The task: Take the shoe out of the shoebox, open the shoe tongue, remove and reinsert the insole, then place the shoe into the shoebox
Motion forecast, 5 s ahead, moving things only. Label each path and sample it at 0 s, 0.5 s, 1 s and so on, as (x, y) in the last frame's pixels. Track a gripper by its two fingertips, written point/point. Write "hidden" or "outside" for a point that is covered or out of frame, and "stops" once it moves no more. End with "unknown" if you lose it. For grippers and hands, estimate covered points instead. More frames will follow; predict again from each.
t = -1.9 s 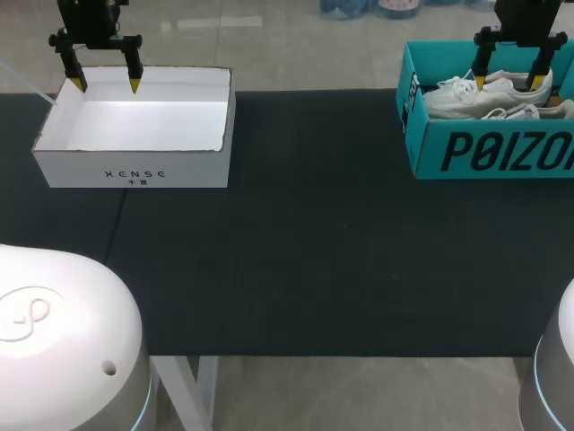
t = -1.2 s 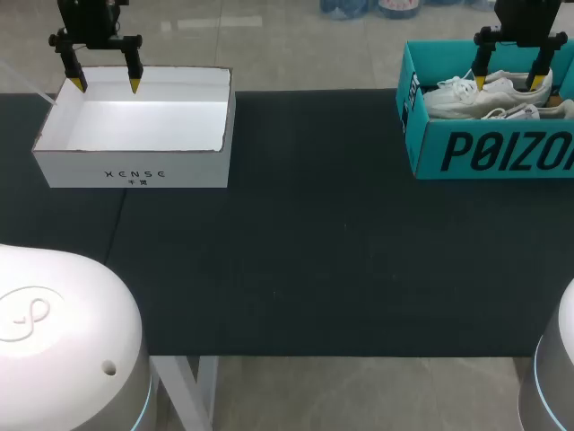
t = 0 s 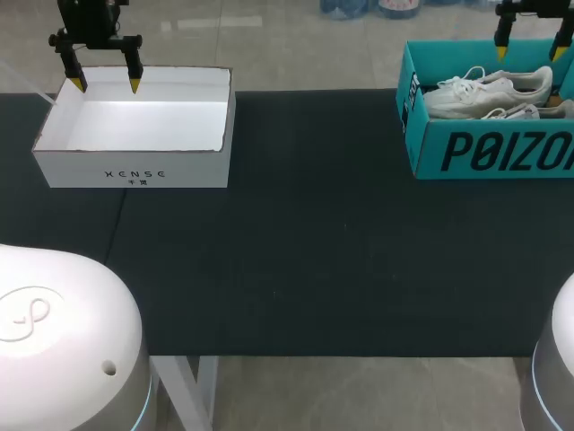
white sneaker: (511, 128) (511, 128) (511, 128) (511, 128) (511, 128) (511, 128) (511, 128) (513, 125) (519, 109) (522, 97) (523, 92)
robot's right gripper: (503, 60)/(548, 60) (536, 70)/outside (536, 70)/outside (542, 72)/outside (553, 93)/outside (553, 107)/outside (547, 121)/outside (561, 122)/outside outside outside outside

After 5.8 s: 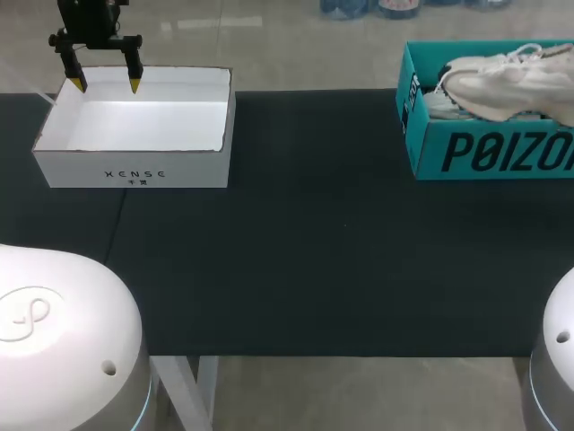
white sneaker: (524, 85) (474, 154) (423, 223) (395, 233) (379, 228) (367, 232) (357, 237) (346, 241) stops
robot's right gripper: outside outside (521, 212)/(527, 213) (484, 219)/(490, 220) (463, 213)/(468, 214) (438, 218)/(443, 219) (424, 225)/(428, 226) (418, 232)/(422, 233) (407, 224)/(430, 229) (407, 196)/(457, 200) (453, 219)/(502, 204)

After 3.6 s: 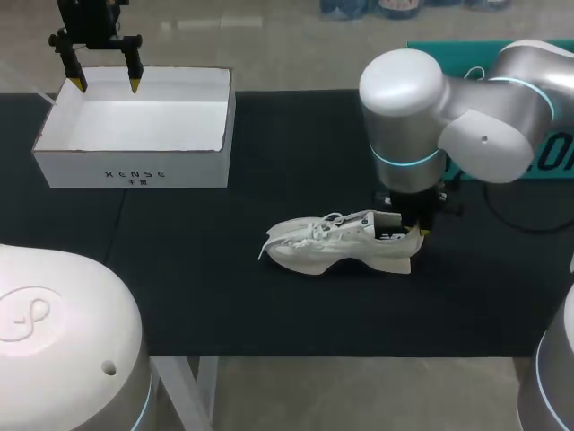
robot's right gripper: (417, 232)/(421, 233) (405, 219)/(435, 225) (413, 199)/(463, 199) (459, 220)/(505, 203) (467, 224)/(492, 197) (479, 227)/(482, 192) (489, 233)/(471, 195) (492, 234)/(475, 193) (465, 251)/(462, 210) (466, 248)/(467, 212) (461, 253)/(460, 221)

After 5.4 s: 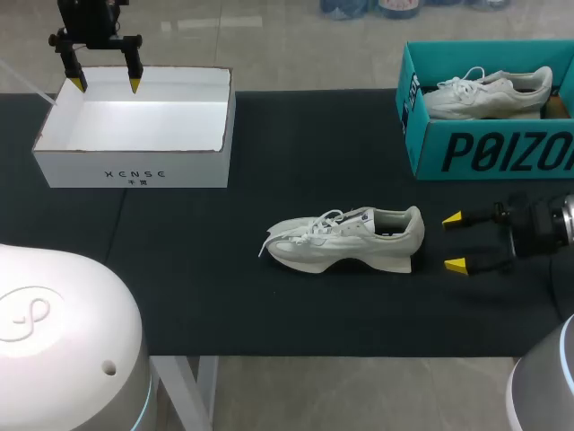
robot's left gripper: (89, 91)/(134, 91) (89, 91)/(134, 91) (89, 91)/(134, 91) (89, 91)/(134, 91) (89, 91)/(134, 91) (90, 90)/(135, 90) (181, 101)/(226, 103) (232, 131)/(279, 137) (250, 144)/(298, 149) (307, 183)/(354, 190) (336, 203)/(380, 214)
robot's right gripper: (447, 265)/(445, 229) (427, 261)/(426, 226) (417, 264)/(414, 229) (407, 265)/(404, 231) (401, 265)/(399, 235) stops

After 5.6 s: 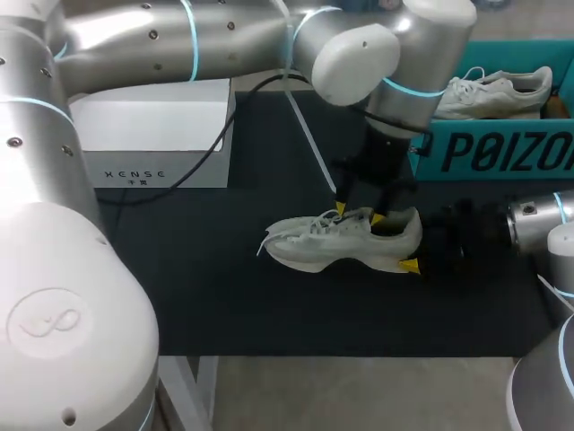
robot's left gripper: (343, 215)/(371, 223) (341, 208)/(342, 208) (309, 210)/(310, 210) (302, 214)/(328, 215) (298, 230)/(299, 230) (293, 209)/(319, 211) (302, 171)/(348, 193) (316, 172)/(346, 209) (326, 184)/(332, 228) (345, 198)/(339, 209) (354, 217)/(354, 217)

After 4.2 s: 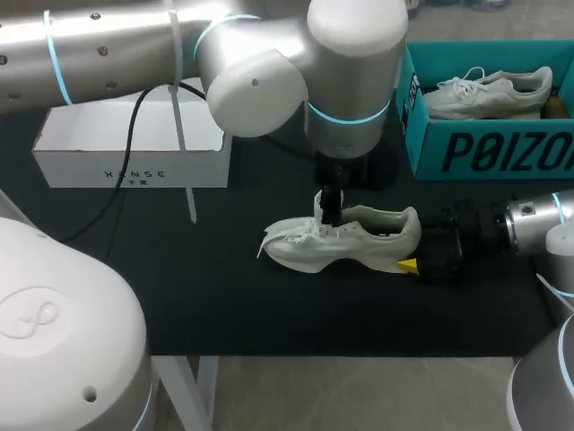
robot's left gripper: (333, 193)/(330, 225) (343, 206)/(342, 207) (356, 226)/(356, 226) (360, 218)/(360, 218) (361, 237)/(361, 237) (362, 237)/(360, 246) (363, 235)/(360, 251) (363, 245)/(361, 254) (362, 239)/(362, 239) (362, 220)/(362, 220) (366, 220)/(366, 220)

